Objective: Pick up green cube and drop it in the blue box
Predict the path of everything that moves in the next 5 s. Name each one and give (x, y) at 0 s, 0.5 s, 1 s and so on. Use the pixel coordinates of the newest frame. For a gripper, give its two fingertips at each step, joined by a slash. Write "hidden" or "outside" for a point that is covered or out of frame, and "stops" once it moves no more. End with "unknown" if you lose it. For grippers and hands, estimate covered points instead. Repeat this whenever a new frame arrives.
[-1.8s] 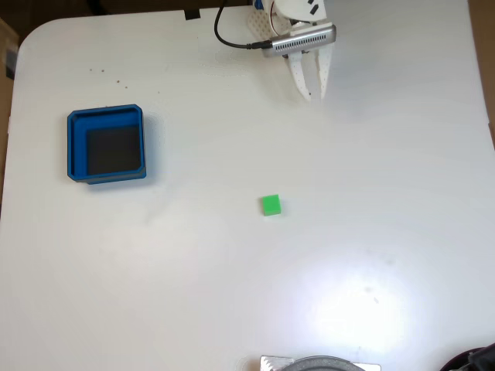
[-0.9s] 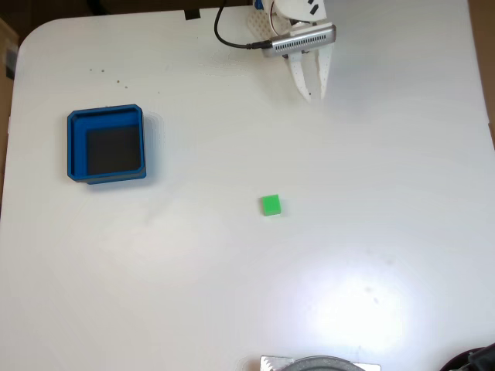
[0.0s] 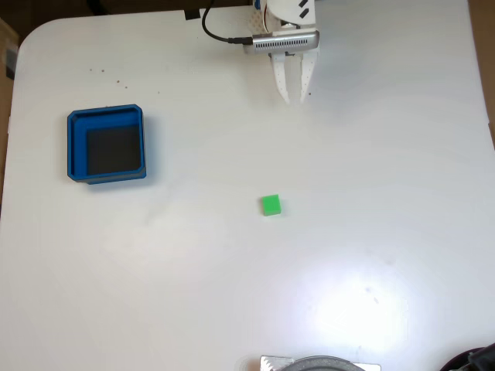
gripper: (298, 103)/(297, 103) (298, 103)/(297, 103) (298, 104)/(297, 104) (301, 110)/(300, 110) (290, 154)/(289, 154) (254, 193)/(253, 193) (264, 178)/(263, 178) (284, 187)/(283, 187) (284, 188)/(283, 188) (284, 189)/(276, 190) (284, 189)/(266, 193)

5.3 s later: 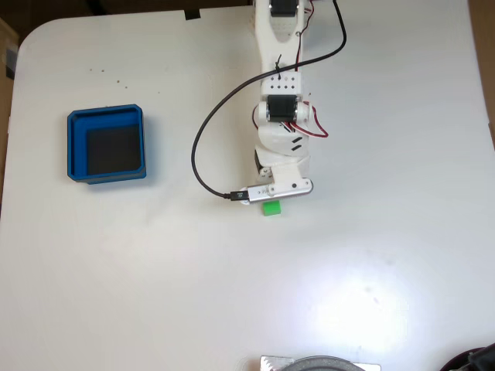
green cube: (271, 205) (271, 205) (271, 205) (271, 205) (271, 205) (273, 205) (274, 206) (274, 192) (274, 169) (250, 143) (184, 113)
gripper: (284, 198)/(266, 202) (283, 201)/(266, 205) (283, 201)/(266, 205) (283, 210)/(266, 214) (283, 210)/(266, 214) (283, 210)/(270, 213) (283, 209)/(277, 210) (283, 210)/(277, 211) (284, 185)/(277, 186) (266, 149)/(258, 148) (178, 125)/(172, 121)

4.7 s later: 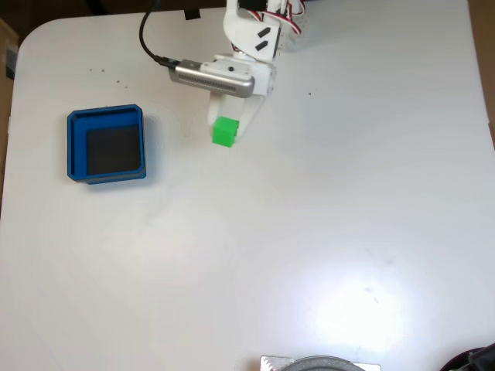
green cube: (225, 131) (157, 100) (127, 110) (114, 127) (103, 130) (101, 131) (104, 135) (107, 141) stops
gripper: (232, 143)/(224, 141) (146, 105)/(140, 101) (140, 129)/(136, 125) (108, 140)/(103, 136) (102, 145)/(98, 141) (102, 145)/(98, 141) (107, 149)/(103, 144) (102, 149)/(96, 141) (102, 149)/(95, 141) (83, 117)/(76, 109) (114, 86)/(107, 78)

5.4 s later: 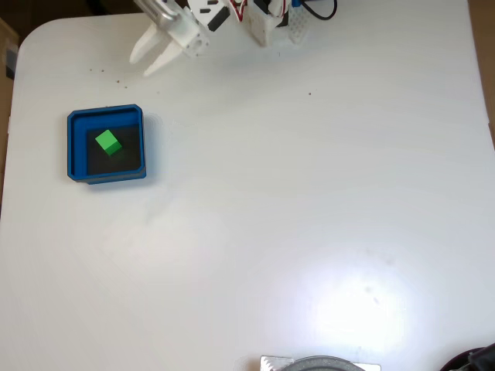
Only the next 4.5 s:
gripper: (141, 76)/(133, 67) (163, 73)/(156, 65) (172, 74)/(170, 71) (171, 68)/(170, 67) (169, 57)/(168, 56) (211, 86)/(209, 85) (294, 101)/(292, 101) (323, 101)/(321, 101) (321, 105)/(319, 105) (321, 105)/(319, 105)

